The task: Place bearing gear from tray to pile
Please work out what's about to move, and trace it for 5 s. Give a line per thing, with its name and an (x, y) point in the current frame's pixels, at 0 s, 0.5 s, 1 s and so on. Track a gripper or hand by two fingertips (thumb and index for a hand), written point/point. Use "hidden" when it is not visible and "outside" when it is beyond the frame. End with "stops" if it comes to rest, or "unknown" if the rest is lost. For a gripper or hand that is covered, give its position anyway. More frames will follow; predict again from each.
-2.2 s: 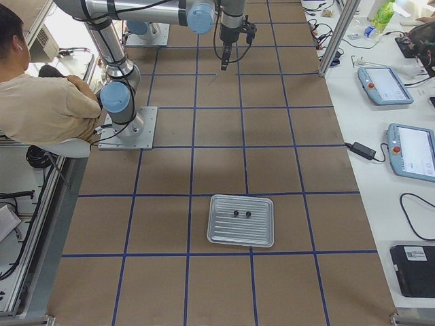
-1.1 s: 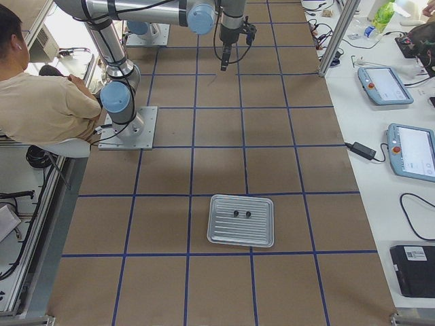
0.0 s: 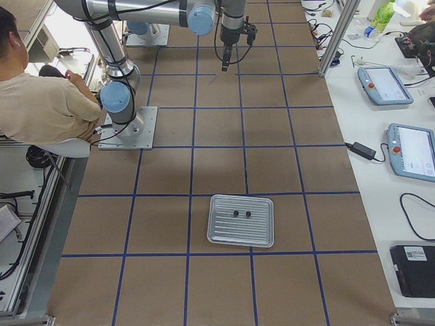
seated person's hand: (66, 75)/(67, 71) (64, 77)/(64, 74) (64, 77)/(64, 74) (67, 75)/(69, 71) (69, 73)/(74, 68) (72, 73)/(78, 67) (76, 74)/(82, 68) (80, 70)/(89, 69) (83, 69)/(93, 69) (85, 69)/(95, 70) (87, 68)/(97, 70)
robot's right gripper: (226, 57)/(225, 71) (232, 76)/(228, 90) (236, 103)/(233, 119) (242, 145)/(244, 164) (248, 172)/(252, 192) (249, 184)/(254, 205) (249, 194)/(254, 214) (249, 202)/(253, 219) (249, 205)/(252, 218) stops

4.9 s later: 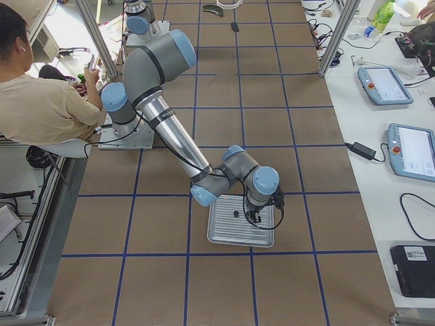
small black bearing gear: (248, 214) (249, 210) (250, 203) (253, 153) (250, 109) (240, 83) (234, 70) (230, 63) (228, 63) (226, 63) hidden
seated person's hand: (86, 69)/(97, 70) (89, 67)/(99, 67) (91, 65)/(101, 64) (90, 62)/(100, 60) (90, 62)/(100, 59) (90, 62)/(98, 61) (87, 58)/(92, 60) (84, 56)/(88, 59) outside outside outside
robot's right gripper: (249, 208)/(251, 218) (249, 210)/(250, 215) (249, 197)/(250, 202) (257, 148)/(258, 153) (251, 103)/(251, 107) (241, 77)/(239, 81) (237, 64)/(235, 67) (232, 61)/(230, 64) (228, 61)/(226, 64) (231, 57)/(227, 63) (238, 54)/(233, 66)

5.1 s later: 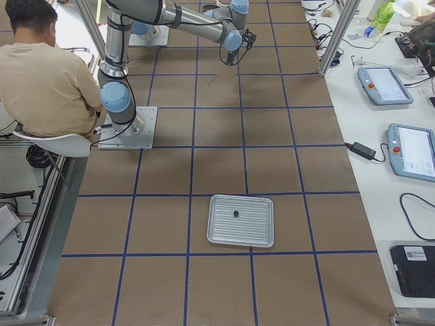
robot's left gripper: outside (228, 2)/(229, 10) (228, 30)/(229, 39) (225, 49)/(227, 58) (224, 55)/(226, 64) (226, 57)/(228, 65) (227, 61)/(228, 64) (234, 54)/(234, 57) (235, 39)/(236, 42) (230, 24)/(230, 27) (222, 21)/(222, 23)
robot's right gripper: (240, 55)/(235, 67) (247, 73)/(247, 88) (249, 107)/(252, 124) (240, 146)/(247, 165) (238, 181)/(246, 200) (238, 198)/(245, 218) (237, 204)/(242, 221) (237, 207)/(240, 218) (236, 206)/(239, 218) (235, 207)/(238, 217) (235, 209)/(237, 214)

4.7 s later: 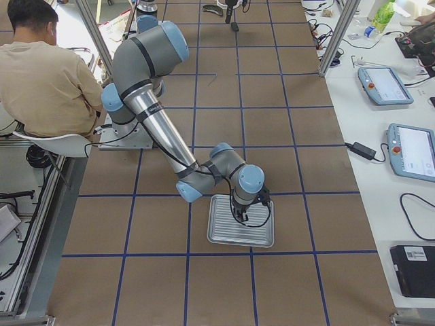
small black bearing gear: (236, 213) (236, 208) (236, 178) (236, 133) (234, 93) (226, 77) hidden hidden hidden hidden hidden
robot's left gripper: (227, 22)/(227, 24) (222, 20)/(221, 23) (224, 15)/(222, 23) (226, 12)/(224, 20) outside/(226, 4) outside outside outside outside outside (228, 12)/(228, 21)
robot's right gripper: (235, 209)/(238, 216) (235, 208)/(236, 213) (239, 177)/(240, 182) (243, 121)/(243, 126) (233, 84)/(232, 88) (225, 69)/(224, 72) (222, 65)/(221, 68) (221, 63)/(219, 66) (226, 55)/(223, 65) (232, 53)/(230, 66) (231, 63)/(230, 77)

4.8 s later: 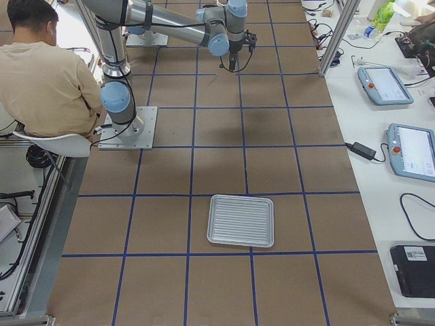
robot's left gripper: outside/(228, 7) (228, 32)/(228, 41) (224, 50)/(225, 60) (220, 56)/(219, 66) (220, 58)/(220, 68) (219, 63)/(220, 68) (225, 61)/(225, 63) (230, 38)/(230, 40) (225, 20)/(225, 22) (221, 17)/(221, 19) (220, 18)/(220, 20)
robot's right gripper: (233, 59)/(231, 72) (226, 62)/(225, 76) (225, 56)/(223, 70) (226, 55)/(224, 69) (228, 52)/(226, 65) stops

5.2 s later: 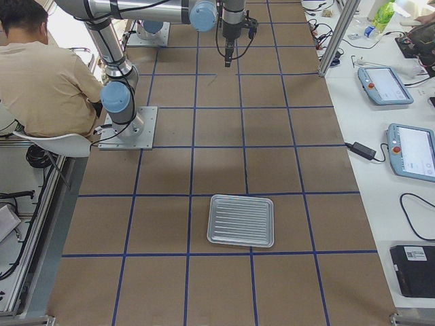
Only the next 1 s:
robot's left gripper: (220, 16)/(219, 21) (229, 3)/(226, 10) outside

